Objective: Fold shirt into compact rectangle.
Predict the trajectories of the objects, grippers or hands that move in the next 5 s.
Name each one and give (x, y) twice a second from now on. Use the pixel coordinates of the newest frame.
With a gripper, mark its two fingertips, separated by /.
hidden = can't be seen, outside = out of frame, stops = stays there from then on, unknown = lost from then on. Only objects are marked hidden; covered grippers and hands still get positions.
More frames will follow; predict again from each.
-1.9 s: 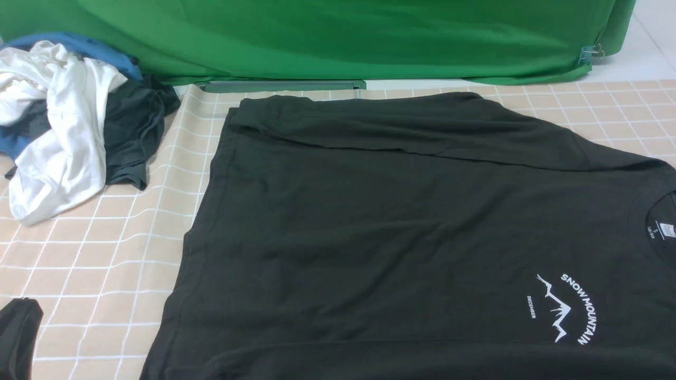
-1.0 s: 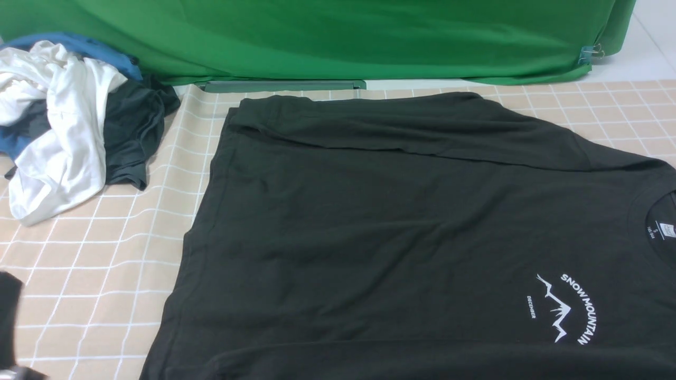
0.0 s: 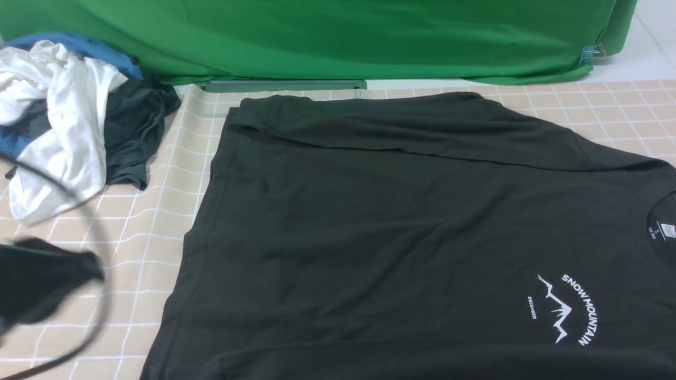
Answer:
robot's left gripper: (76, 262)/(78, 261) (200, 352)/(201, 352) (165, 364)/(200, 375) (174, 376)/outside (169, 361)/(173, 362) (185, 182)/(188, 183) (198, 184)/(201, 185) (203, 127)/(228, 130) (232, 115)/(252, 113) (236, 120)/(256, 118) (252, 121)/(253, 121)
robot's right gripper: outside (668, 197)/(671, 195) (616, 221)/(620, 219) (615, 218)/(619, 216) (615, 216)/(619, 214) (616, 199)/(620, 198) stops

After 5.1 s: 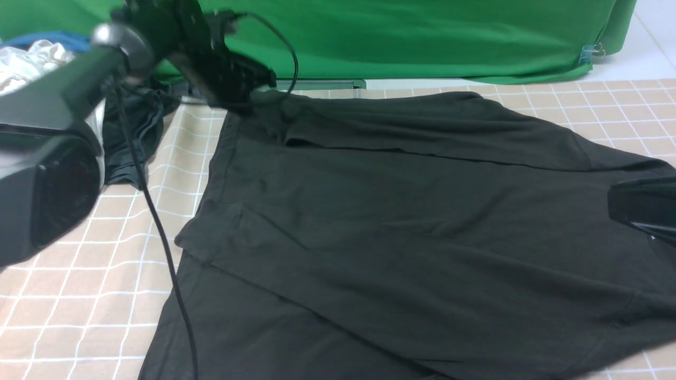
black long-sleeve shirt: (416, 251) (416, 248) (414, 254) (412, 258) (412, 258) (412, 258) (412, 258) (401, 265) (387, 278) (387, 278) (399, 264)
robot's left gripper: (250, 112)/(251, 112) (230, 77)/(231, 77) (214, 117)/(216, 117) (184, 226)/(186, 226) (161, 265)/(175, 265) (139, 372)/(175, 374) outside outside outside outside (141, 273)/(145, 272)
robot's right gripper: (614, 201)/(622, 196) (620, 200)/(628, 195) (620, 201)/(630, 195) (619, 202)/(631, 194) (619, 200)/(631, 192) (613, 200)/(625, 193) (594, 209)/(606, 202) (623, 273)/(638, 264) outside/(570, 365) outside/(556, 378) (545, 379)/(547, 375)

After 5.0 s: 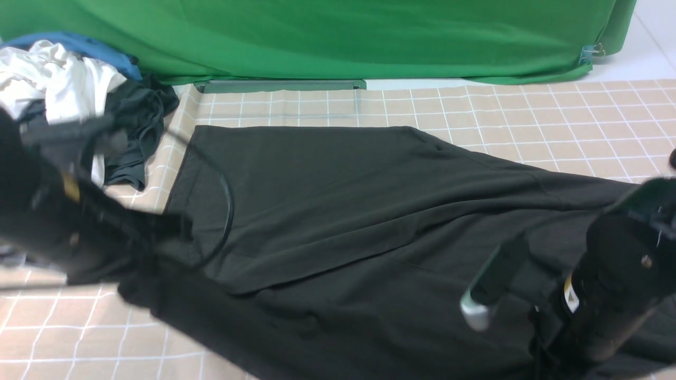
black long-sleeve shirt: (399, 264) (395, 229) (404, 201) (406, 196) (409, 191) stops
robot's left gripper: (141, 273)/(145, 272) (161, 187)/(164, 186) (182, 126)/(184, 124) (194, 104)/(196, 102) (182, 93)/(199, 83) (292, 160)/(293, 160) (296, 165)/(297, 165) (298, 160)/(299, 160) (276, 112)/(277, 112) (247, 122)/(248, 122) (217, 118)/(218, 118)
robot's right gripper: (545, 379)/(547, 375) (535, 262)/(538, 259) (526, 169)/(529, 167) (494, 138)/(497, 136) (475, 102)/(490, 96) (412, 170)/(414, 169) (411, 120)/(413, 119) (426, 64)/(429, 63) (418, 47)/(420, 46) (459, 5)/(462, 4) (518, 31)/(521, 30)

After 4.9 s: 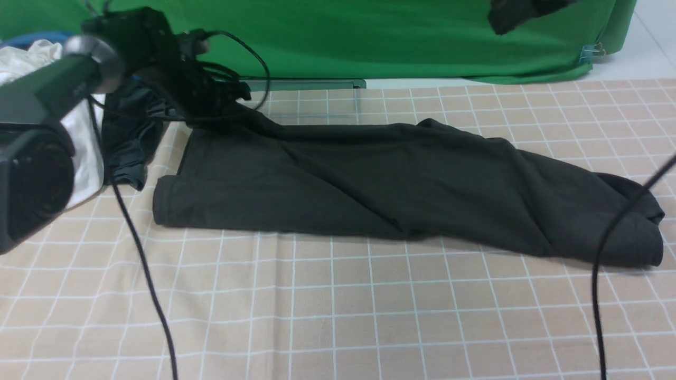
robot's left gripper: (229, 129)/(230, 129) (179, 114)/(181, 114) (206, 208)/(208, 208) (204, 210)/(205, 210) (203, 211)/(205, 211) (187, 203)/(189, 202) (186, 191)/(187, 191) (185, 198)/(186, 197) (185, 199)/(186, 199) (184, 200)/(185, 200) (173, 167)/(187, 165)
robot's right gripper: (494, 23)/(497, 22) (624, 167)/(631, 165) (646, 228)/outside (630, 257)/(640, 257) outside outside (549, 139)/(577, 133) (548, 189)/(567, 182) (572, 165)/(575, 164) (579, 143)/(599, 137) (541, 98)/(563, 91)

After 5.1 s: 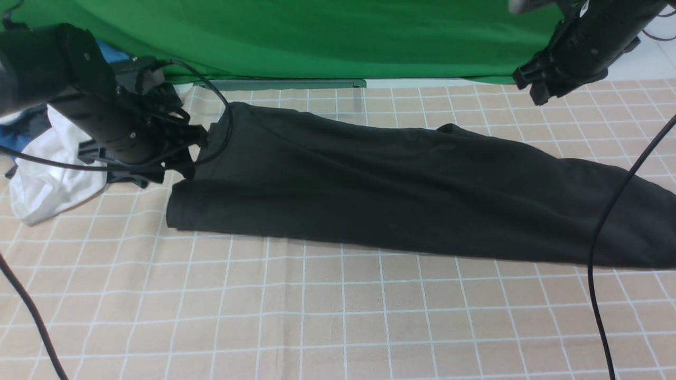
black long-sleeve shirt: (419, 191) (417, 193) (370, 213) (365, 216) (365, 216) (365, 216) (365, 216) (365, 216) (394, 205) (369, 201) (305, 203)
robot's left gripper: (167, 175)/(191, 173) (189, 211)/(197, 211) (128, 242)/(138, 242) (68, 236)/(105, 238) (156, 260)/(157, 260) (139, 221)/(141, 221) (123, 256)/(124, 256) (125, 258)/(127, 258) (125, 263)/(127, 263) (126, 263)/(127, 263) (73, 262)/(75, 262)
robot's right gripper: (535, 99)/(555, 91) (533, 109)/(553, 102) (537, 128)/(553, 121) (439, 163)/(448, 159) (414, 148)/(418, 146) (499, 79)/(503, 78) (615, 188)/(643, 189) (592, 217)/(625, 217) (638, 160)/(646, 160) (535, 93)/(542, 93) (284, 111)/(292, 111)

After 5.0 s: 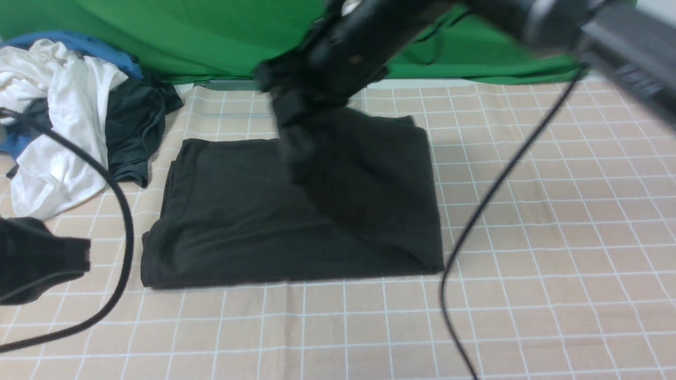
black long-sleeve shirt: (305, 203) (281, 215) stops
robot's left gripper: (73, 262)/(75, 262) (29, 280)/(32, 280) (39, 270)/(41, 270) (167, 187)/(169, 187) (177, 253)/(179, 253) (164, 193)/(166, 193) (155, 258)/(157, 257) (182, 150)/(183, 149) (212, 194)/(213, 194) (186, 182)/(188, 181) (167, 250)/(169, 250)
robot's right gripper: (284, 111)/(292, 111) (177, 173)/(190, 172) (238, 134)/(257, 129) (363, 173)/(366, 171) (392, 256)/(394, 255) (372, 191)/(374, 190) (394, 254)/(396, 253) (365, 155)/(367, 154) (369, 179)/(371, 178) (375, 192)/(377, 191) (395, 256)/(397, 255)

